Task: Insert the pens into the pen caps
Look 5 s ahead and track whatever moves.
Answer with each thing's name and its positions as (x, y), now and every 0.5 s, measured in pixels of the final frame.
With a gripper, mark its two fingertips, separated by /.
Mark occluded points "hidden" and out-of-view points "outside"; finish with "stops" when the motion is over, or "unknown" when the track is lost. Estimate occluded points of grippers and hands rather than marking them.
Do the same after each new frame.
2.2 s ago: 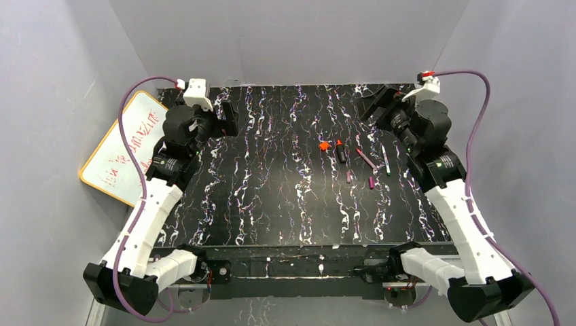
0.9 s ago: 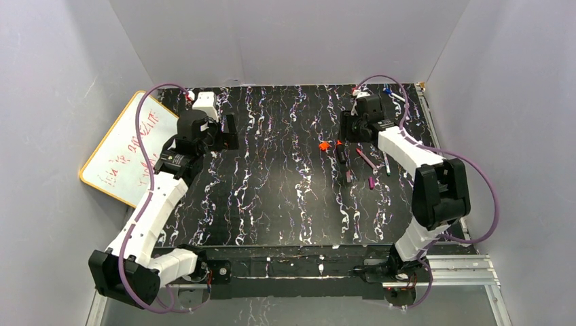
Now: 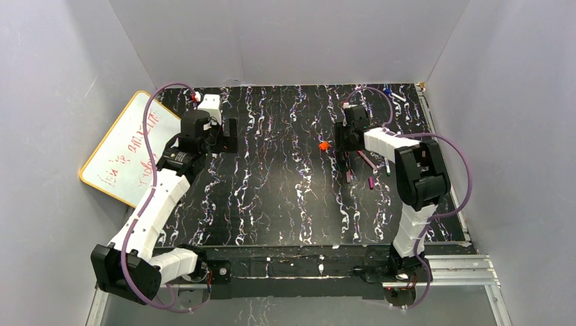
black highlighter with orange tip: (341, 151) (341, 151) (340, 151) (339, 151) (329, 137) (314, 134) (306, 137) (303, 139) (299, 141) hidden hidden
robot's left gripper: (208, 136)/(235, 137) (207, 134)/(234, 136) (206, 136)/(233, 137) (211, 139)/(238, 140) (240, 148)/(263, 151) (276, 147)/(297, 152) (289, 139)/(306, 144) (296, 141)/(310, 144) (301, 138)/(309, 139) (305, 137)/(306, 137) (295, 144)/(296, 144)
robot's right gripper: (336, 148)/(349, 148) (335, 146)/(346, 146) (335, 145)/(342, 145) (335, 145)/(342, 144) (326, 116)/(334, 116) (301, 125)/(309, 123) (299, 123)/(307, 120) (294, 125)/(302, 122) (292, 125)/(301, 122) (293, 127)/(301, 124) (288, 129)/(305, 125)

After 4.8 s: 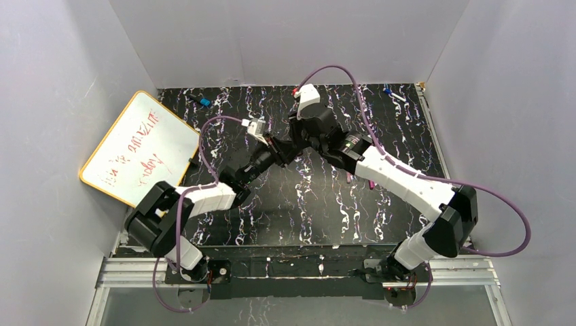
black highlighter with orange tip: hidden (276, 148) (267, 151) stops
robot's left gripper: (302, 143)/(303, 143) (290, 151)/(291, 152) (267, 156)/(268, 157) stops
robot's right gripper: (291, 131)/(300, 129) (292, 121)/(316, 116) (323, 100)/(351, 105) (322, 114)/(342, 119) (321, 135)/(338, 144) (312, 131)/(334, 127) (326, 172)/(335, 154) (323, 164)/(326, 149) (322, 146)/(326, 133) (322, 147)/(324, 136) (321, 151)/(323, 141)

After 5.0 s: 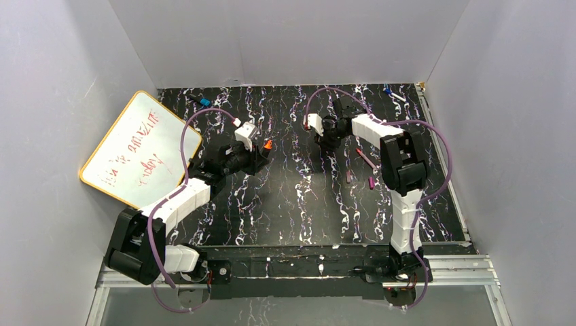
robot's left gripper: (267, 159)/(268, 160) (266, 159)/(268, 159) (266, 159)/(267, 159) (265, 158)/(267, 159) (265, 158)/(266, 159) (264, 159)/(265, 159) (263, 159)/(265, 159) (263, 158)/(265, 159) (263, 158)/(264, 159) (264, 161)/(265, 161) (278, 172)/(279, 173)
robot's right gripper: (321, 150)/(323, 142) (322, 150)/(323, 144) (319, 152)/(323, 148) (328, 143)/(335, 142) (334, 147)/(341, 147) (325, 146)/(338, 147) (326, 150)/(337, 150) (327, 151)/(338, 151) (328, 148)/(335, 149) (329, 152)/(336, 152) (293, 129)/(301, 129)

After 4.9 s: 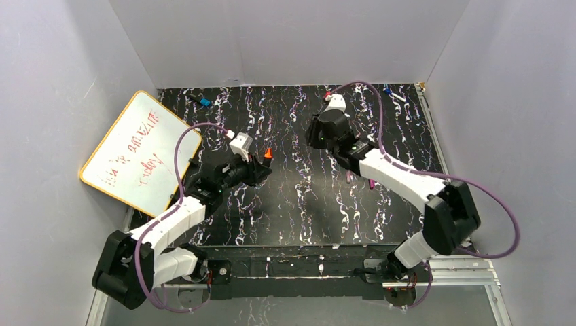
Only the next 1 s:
robot's right gripper: (307, 133)/(314, 134) (285, 133)/(293, 134) (276, 133)/(284, 134)

